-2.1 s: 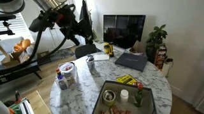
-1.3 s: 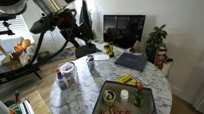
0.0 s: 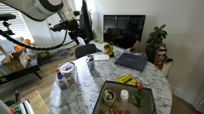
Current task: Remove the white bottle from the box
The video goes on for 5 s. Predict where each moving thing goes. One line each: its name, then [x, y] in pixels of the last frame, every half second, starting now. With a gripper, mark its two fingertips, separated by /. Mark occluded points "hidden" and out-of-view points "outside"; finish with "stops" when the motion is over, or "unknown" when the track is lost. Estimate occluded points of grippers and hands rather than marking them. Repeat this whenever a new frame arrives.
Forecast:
white bottle: [124, 97] [124, 97] [124, 97] [124, 97] [124, 97] [124, 97] [124, 97] [124, 97] [124, 97] [119, 89] [108, 76]
gripper: [87, 44]/[79, 44] [95, 53]/[89, 52] [111, 70]/[107, 64] [116, 73]/[111, 66] [117, 88]/[111, 79] [116, 95]/[110, 84] [121, 95]/[116, 84] [125, 100]/[120, 89] [125, 99]/[122, 92] [124, 94]/[120, 87] [107, 64]/[102, 60]

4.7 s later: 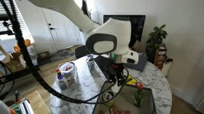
white bottle: [116, 86] [103, 71] [90, 55] [93, 58] [102, 57] [103, 58] [105, 58] [109, 59] [112, 60] stops
gripper: [120, 86]/[115, 80] [101, 58]/[96, 55] [92, 54]/[87, 53] [95, 57]/[90, 56] [107, 59]/[102, 58] [105, 58]/[101, 56] [109, 58]/[105, 57] [111, 60]/[108, 59] [114, 60]/[111, 58] [116, 59]/[112, 57] [116, 60]/[112, 58]

